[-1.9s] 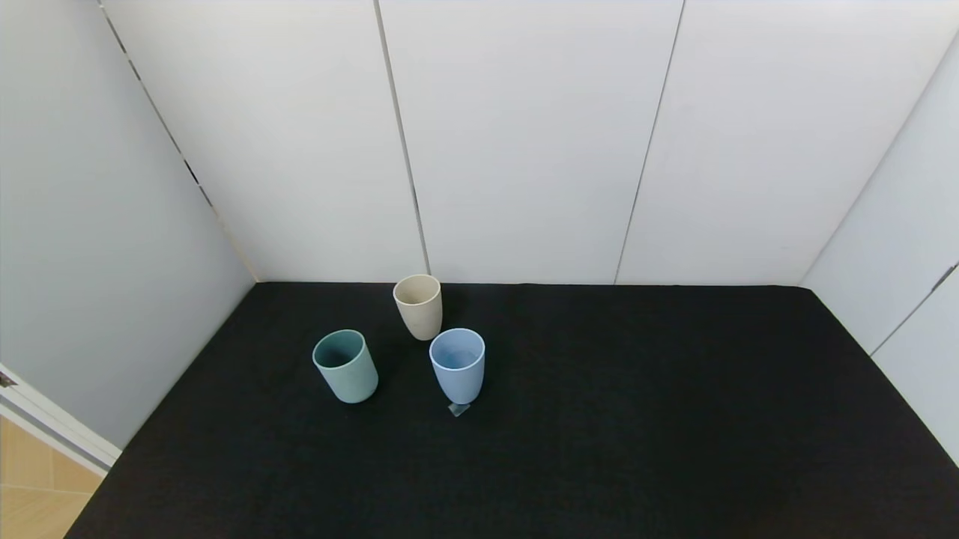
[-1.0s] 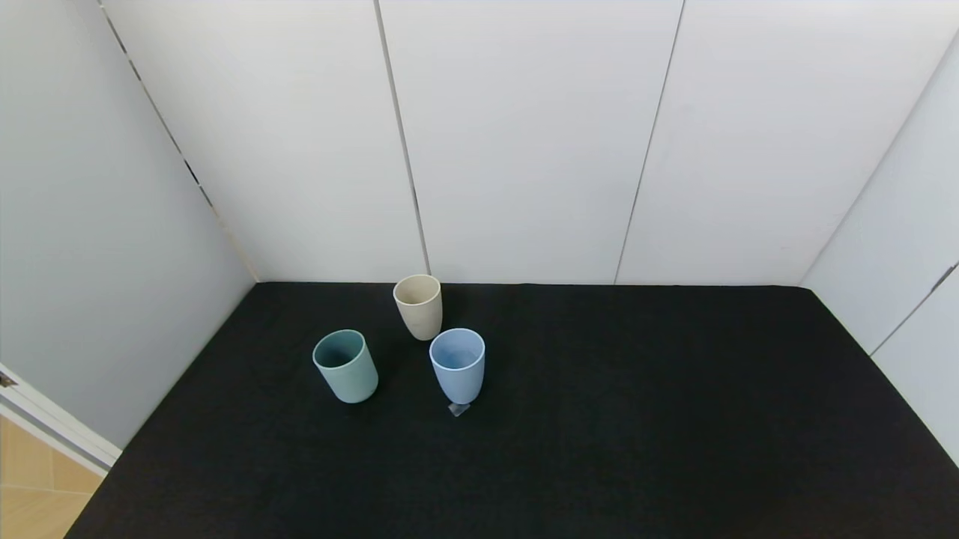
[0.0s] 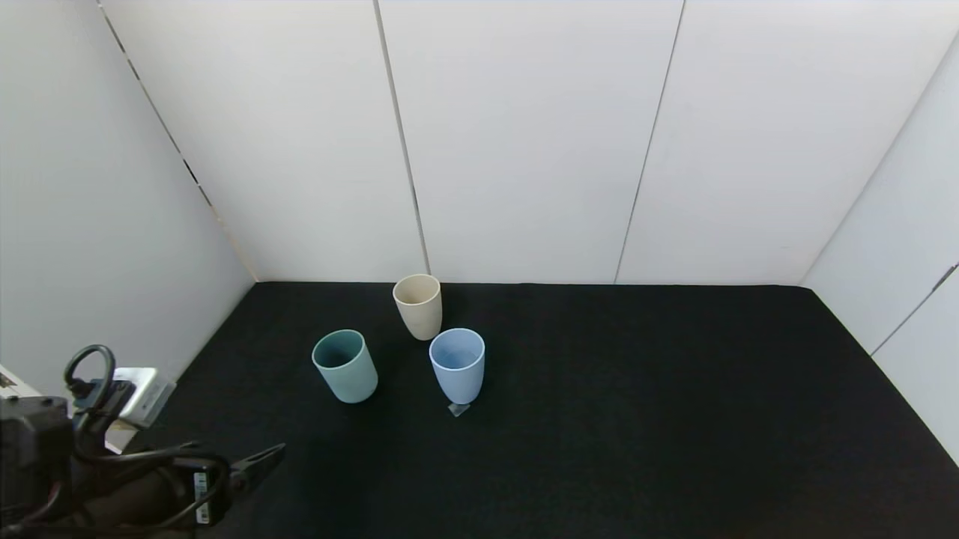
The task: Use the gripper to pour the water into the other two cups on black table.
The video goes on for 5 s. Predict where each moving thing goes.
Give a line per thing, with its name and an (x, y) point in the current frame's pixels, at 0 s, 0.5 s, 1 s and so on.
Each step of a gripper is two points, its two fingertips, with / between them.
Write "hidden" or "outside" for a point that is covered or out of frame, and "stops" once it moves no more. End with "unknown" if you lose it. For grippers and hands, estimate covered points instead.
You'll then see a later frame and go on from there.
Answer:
teal cup: (345, 365) (345, 365) (345, 365) (345, 365) (345, 365) (345, 365) (345, 365) (343, 365) (343, 364) (334, 351) (338, 331)
robot's left gripper: (198, 447)/(281, 447) (247, 414)/(318, 416) (277, 413)/(341, 419) (293, 399)/(354, 407) (307, 376)/(366, 383) (314, 361)/(371, 367) (318, 351)/(374, 357) (327, 350)/(367, 355) (328, 350)/(366, 355) (321, 338)/(360, 343) (324, 308)/(364, 321)

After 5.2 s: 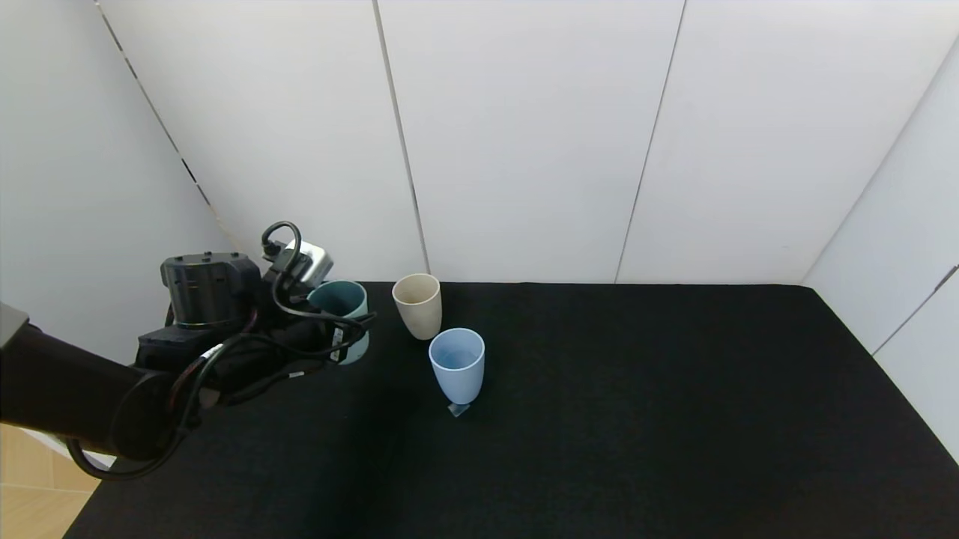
teal cup: (340, 322) (366, 322) (381, 326) (387, 326) (389, 322) (390, 318) (393, 317) (397, 315) (403, 299) stops
robot's left gripper: (328, 301)/(369, 318) (355, 298)/(393, 321) (370, 306)/(404, 336) (374, 301)/(404, 335) (383, 298)/(410, 335) (389, 295)/(412, 336) (392, 295)/(410, 338) (393, 288)/(405, 332) (401, 270)/(410, 315) stops

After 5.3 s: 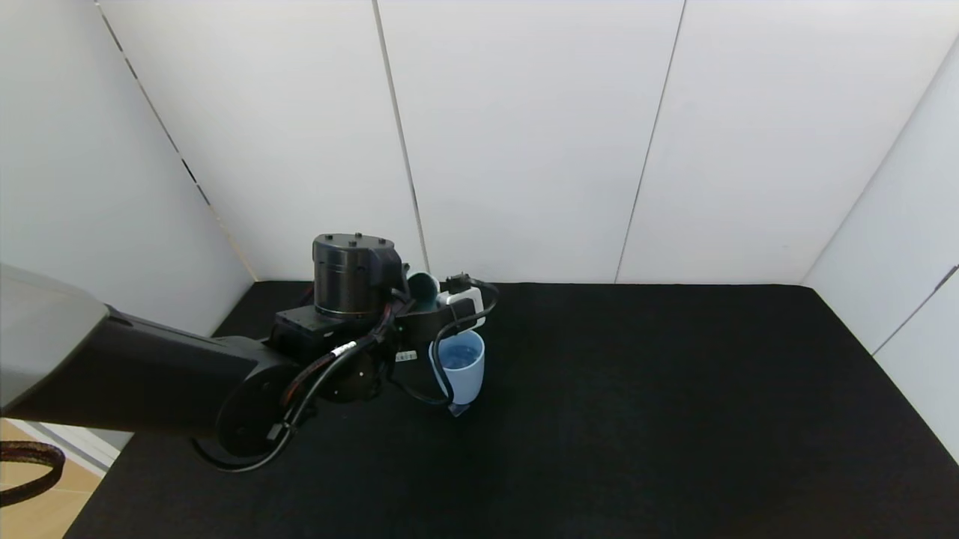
teal cup: (405, 296) (397, 305) (370, 300) (331, 269) (344, 259) (361, 253) (372, 253) (379, 251) stops
robot's left gripper: (401, 273)/(412, 318) (391, 287)/(416, 327) (348, 276)/(379, 312) (311, 253)/(344, 285) (333, 238)/(357, 274) (362, 238)/(378, 275) (372, 238)/(382, 277) (376, 236)/(382, 275) (378, 229)/(382, 268) stops

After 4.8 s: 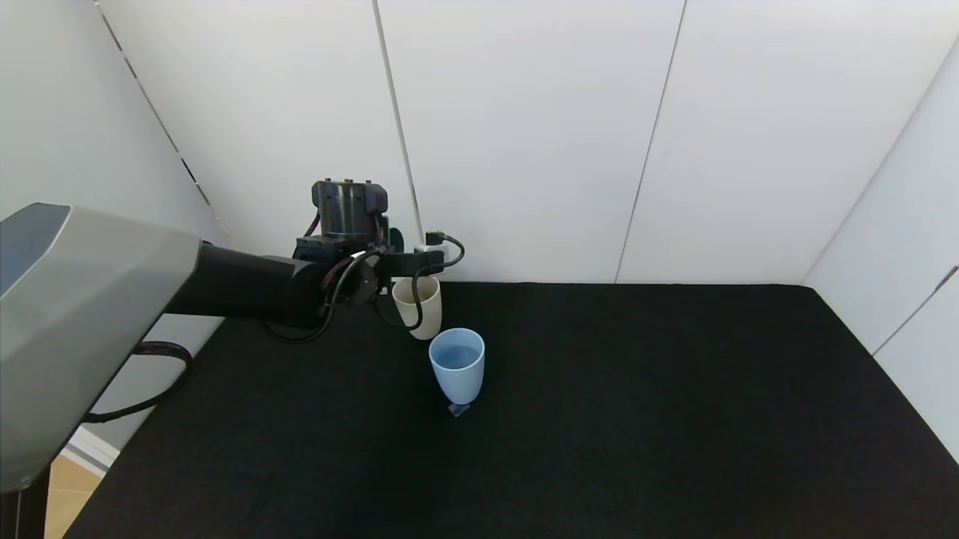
teal cup: (378, 243) (378, 249) (368, 270) (353, 299) (338, 327) (322, 377) (316, 424) (321, 455) (321, 460) (321, 465) (321, 471)
robot's left gripper: (376, 225)/(378, 264) (374, 231)/(379, 270) (367, 248)/(386, 284) (338, 268)/(378, 289) (314, 306)/(364, 312) (290, 357)/(342, 360) (299, 394)/(349, 399) (309, 440)/(355, 447) stops

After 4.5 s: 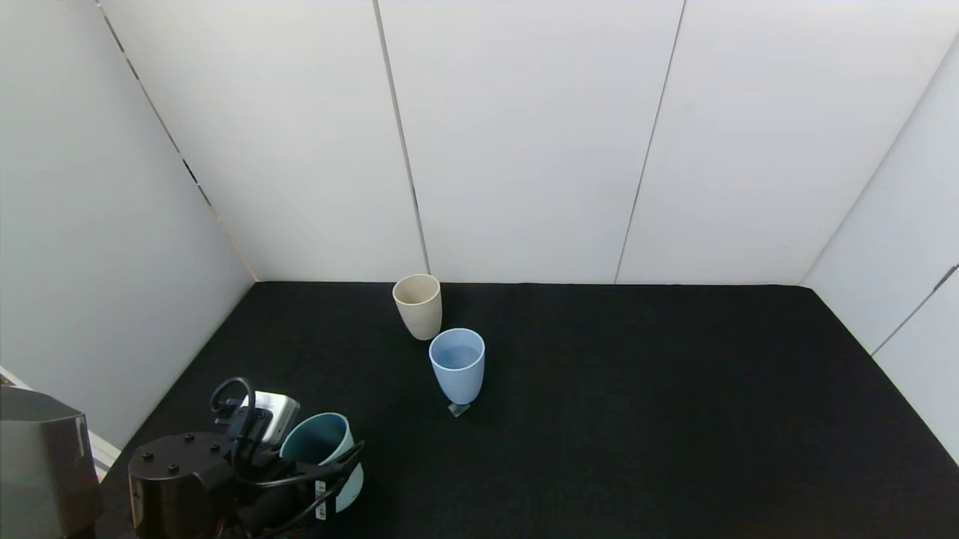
robot's left gripper: (308, 440)/(355, 448) (309, 444)/(356, 451) (312, 447)/(359, 456) (307, 445)/(367, 456) (288, 412)/(358, 426) (259, 382)/(339, 401) (209, 412)/(298, 437) (106, 441)/(217, 465) outside outside outside

